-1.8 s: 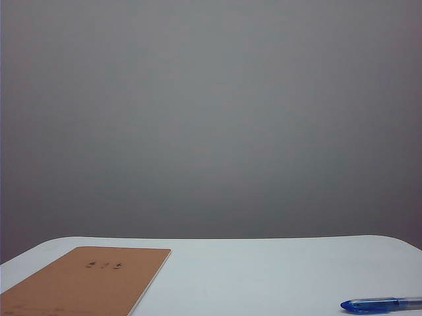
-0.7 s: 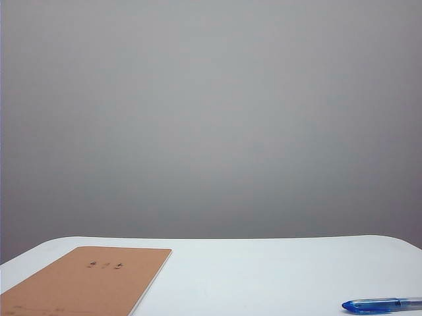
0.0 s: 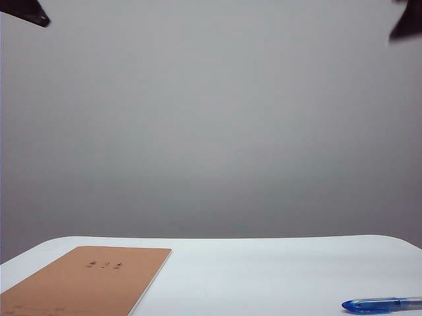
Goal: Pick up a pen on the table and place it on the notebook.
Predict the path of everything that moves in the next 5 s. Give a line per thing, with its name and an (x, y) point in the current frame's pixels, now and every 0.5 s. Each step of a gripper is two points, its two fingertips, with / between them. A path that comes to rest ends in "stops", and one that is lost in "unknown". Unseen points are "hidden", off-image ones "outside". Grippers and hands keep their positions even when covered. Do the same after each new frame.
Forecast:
blue pen: (398, 305) (398, 305) (398, 305) (398, 305) (397, 304) (393, 300) (382, 286) (276, 189) (174, 146) (118, 196) (104, 246)
robot's left gripper: (60, 27)/(60, 27) (125, 73)/(125, 73) (135, 86)/(135, 86) (135, 94)/(135, 94) (156, 107)/(156, 107) (166, 98)/(166, 98) (168, 110)/(168, 110) (123, 81)/(123, 81) (14, 27)/(14, 27) outside outside
robot's right gripper: (387, 47)/(390, 47) (385, 176)/(388, 175) (399, 223)/(388, 213) (412, 267)/(394, 257) outside/(402, 290) outside/(404, 301) (407, 304)/(404, 301) (271, 160)/(273, 159) (159, 162)/(163, 163) (109, 207)/(113, 208) (83, 279)/(88, 278)

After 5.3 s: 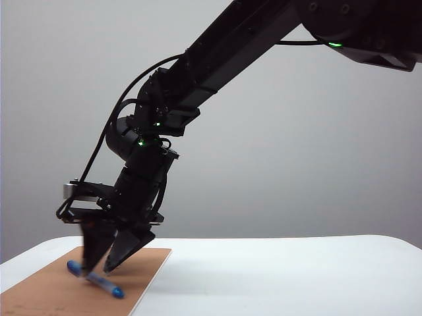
robot's left gripper: outside (1, 28)/(1, 28) (1, 7)/(1, 7) outside outside outside outside outside outside outside outside
robot's right gripper: (82, 277)/(106, 274) (75, 212)/(117, 216) (164, 114)/(166, 115) outside outside outside outside outside outside outside outside

